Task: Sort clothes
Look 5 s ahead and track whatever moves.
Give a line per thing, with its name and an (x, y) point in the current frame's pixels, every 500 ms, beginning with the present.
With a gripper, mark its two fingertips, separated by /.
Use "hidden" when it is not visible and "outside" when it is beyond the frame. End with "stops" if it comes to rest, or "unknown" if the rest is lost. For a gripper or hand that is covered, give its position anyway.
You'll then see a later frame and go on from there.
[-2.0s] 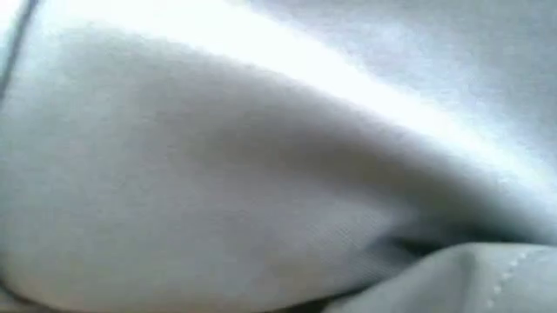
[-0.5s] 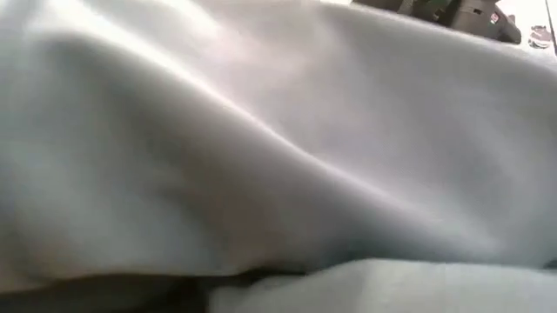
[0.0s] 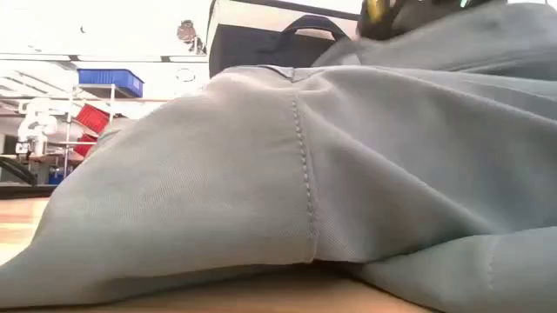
grey shorts: (322, 174) (300, 161) (283, 178) (283, 178) (283, 178) (281, 178) (278, 178) (282, 178) (277, 169) (254, 135) (262, 72)
left gripper: outside outside outside (233, 42)/(218, 42) (254, 43)/(237, 43) (262, 61)/(243, 65) (252, 91)/(231, 100) (245, 102)/(231, 107) (244, 100)/(231, 104) outside outside
right gripper: (396, 74)/(409, 74) outside (292, 74)/(305, 78) (295, 72)/(308, 76) (296, 71)/(309, 76) (307, 72)/(322, 76) (326, 74)/(344, 76) (341, 67)/(369, 67) (379, 43)/(409, 43) outside outside

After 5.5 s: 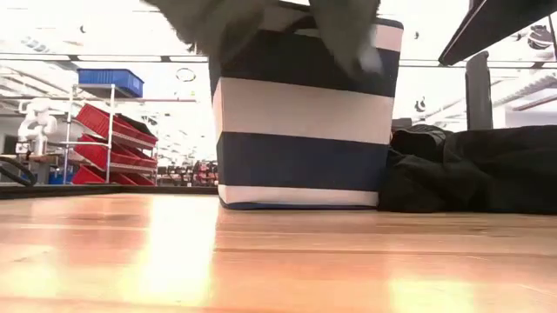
grey shorts: (270, 9) hidden hidden hidden (265, 0) (257, 0) (244, 2) (274, 4) (318, 13) hidden hidden
right gripper: (440, 60)/(447, 64) (435, 57)/(442, 62) (446, 55)/(453, 60) (468, 54)/(475, 59) (490, 53)/(497, 58) (487, 73)/(497, 79) (484, 70)/(493, 76) (480, 72)/(490, 79) (483, 75)/(492, 81) stops

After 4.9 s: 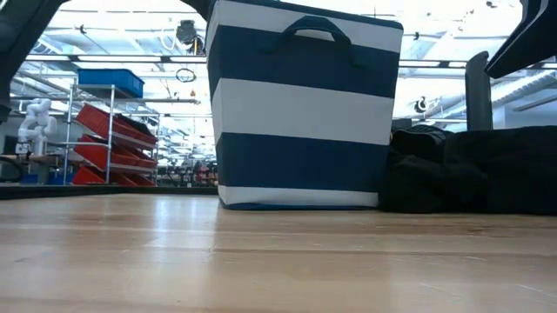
navy and white striped basket: (303, 106) (237, 102) (193, 99) (185, 98) stops
right gripper: (486, 71)/(494, 78) (486, 71)/(494, 78) (486, 71)/(494, 78) (486, 71)/(494, 78) (486, 71)/(494, 78) (479, 63)/(488, 70) (452, 25)/(460, 33) (442, 19)/(453, 25) (422, 98)/(436, 98) (415, 137)/(425, 136) (399, 114)/(413, 111)

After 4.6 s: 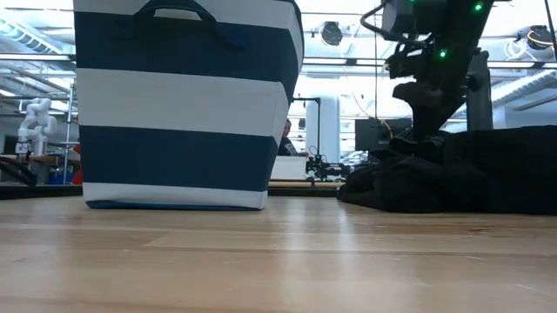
black Puma boxer briefs: (425, 167) (425, 167) (425, 167) (425, 169) (426, 169) (421, 142) (413, 99) (405, 57) (403, 78) (382, 91) (347, 93)
right gripper: (414, 143)/(423, 141) (398, 116)/(412, 113) (393, 128)/(406, 124) (403, 157)/(417, 156) (418, 170)/(429, 170) outside outside outside outside outside outside

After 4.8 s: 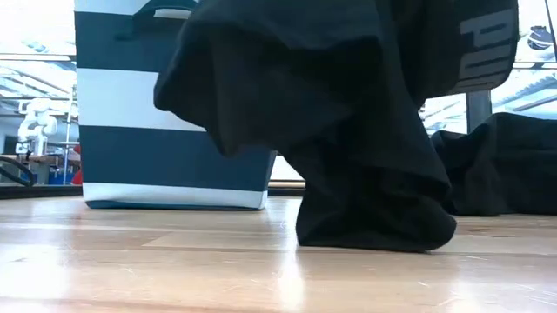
black Puma boxer briefs: (352, 91) (340, 96) (328, 101) (317, 105) (315, 106) (303, 111) (292, 114) (278, 113) (324, 113) (366, 108) (394, 130)
right gripper: outside outside outside outside outside outside (432, 78)/(445, 91) (413, 139)/(426, 152) outside outside outside

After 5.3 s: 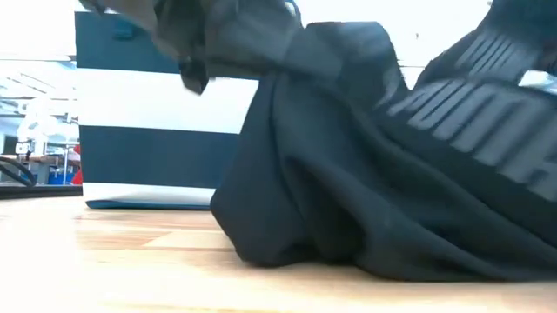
black Puma boxer briefs: (399, 170) (405, 202) (405, 204) (405, 207) (408, 209) (422, 209) (444, 193) (405, 197) (391, 192) (383, 197) (383, 200)
left gripper: (341, 76)/(345, 68) (326, 168)/(332, 161) outside outside outside outside outside outside outside outside (313, 24)/(319, 15)
right gripper: (479, 52)/(489, 57) (440, 126)/(474, 139) (444, 151)/(476, 161) (449, 176)/(477, 183) (455, 195)/(479, 199) (470, 191)/(479, 195) (487, 139)/(498, 141) (413, 139)/(425, 141) (379, 114)/(393, 119) (365, 103)/(385, 117) (376, 96)/(407, 129)

